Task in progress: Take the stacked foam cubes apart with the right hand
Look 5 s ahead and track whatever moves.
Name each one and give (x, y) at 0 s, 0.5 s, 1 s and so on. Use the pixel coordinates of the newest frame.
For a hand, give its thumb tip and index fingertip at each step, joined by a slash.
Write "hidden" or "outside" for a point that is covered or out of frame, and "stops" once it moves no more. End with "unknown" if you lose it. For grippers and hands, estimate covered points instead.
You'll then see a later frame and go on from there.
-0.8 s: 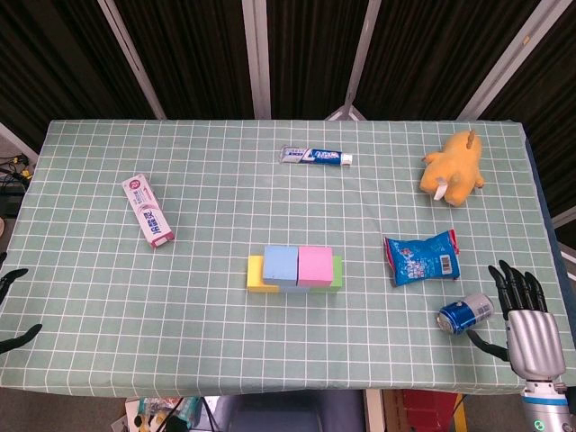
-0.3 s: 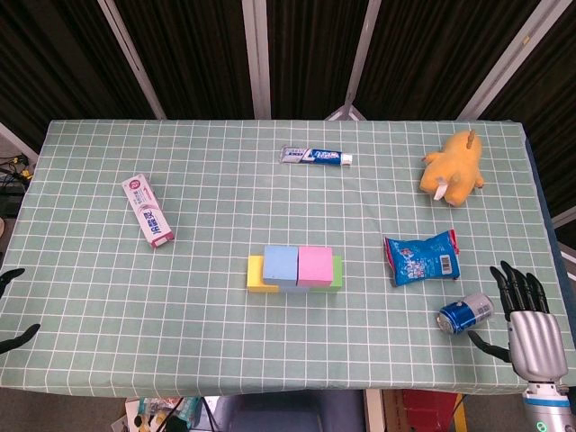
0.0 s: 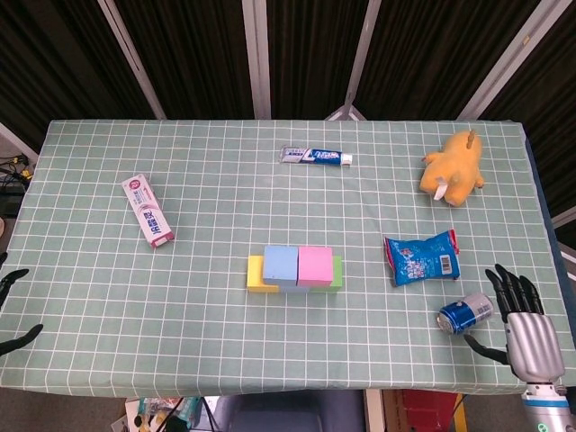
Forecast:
green foam cube: (326, 274) (326, 274) (326, 274) (326, 274) (326, 274) (324, 275) (320, 273) (323, 248) (360, 211) (369, 202) (342, 218)
pink foam cube: (315, 266) (315, 266) (315, 266) (315, 266) (315, 266) (313, 267) (308, 264) (298, 240) (292, 222) stops
blue foam cube: (280, 266) (280, 266) (280, 266) (280, 266) (280, 266) (278, 266) (272, 264) (264, 256) (261, 251) stops
blue foam cube: (294, 274) (294, 274) (294, 274) (294, 274) (294, 274) (292, 276) (286, 275) (280, 266) (278, 261) stops
yellow foam cube: (263, 274) (263, 274) (263, 274) (263, 274) (263, 274) (260, 273) (255, 271) (249, 266) stops
left robot hand: (42, 326)/(28, 270) (39, 325)/(24, 270) (37, 325)/(22, 269) (31, 323)/(13, 268) (27, 322)/(8, 268) (25, 322)/(6, 269) (25, 323)/(6, 270) (22, 323)/(3, 271) stops
right robot hand: (464, 336)/(486, 270) (415, 327)/(425, 260) (364, 320)/(373, 255) (336, 310)/(347, 247) (321, 302)/(332, 241) (314, 295)/(323, 244) (308, 289)/(314, 243) (311, 264)/(318, 219) (350, 226)/(359, 181) (357, 216)/(371, 172) (363, 223)/(379, 168)

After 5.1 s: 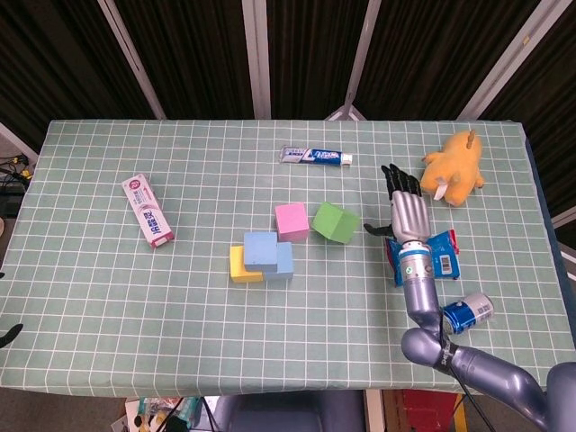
green foam cube: (336, 222) (349, 229) stops
pink foam cube: (292, 221) (292, 221) (292, 221) (292, 221) (292, 221) (291, 221) (289, 220) (289, 220) (294, 209) (293, 217) (293, 217)
blue foam cube: (261, 251) (261, 251) (261, 251) (261, 251) (261, 251) (261, 251) (261, 251) (257, 251) (233, 221) (217, 231) (217, 231)
blue foam cube: (278, 261) (278, 261) (278, 261) (278, 261) (278, 261) (278, 261) (278, 261) (275, 265) (302, 227) (352, 220) (339, 280)
right robot hand: (364, 225)/(382, 166) (345, 287)/(352, 225) (327, 317)/(329, 254) (318, 307)/(321, 247) (307, 295)/(310, 236) (290, 293)/(293, 235) (280, 286)/(280, 239) (276, 280)/(281, 245) (302, 246)/(311, 210) (351, 239)/(363, 203) (342, 300)/(347, 261)

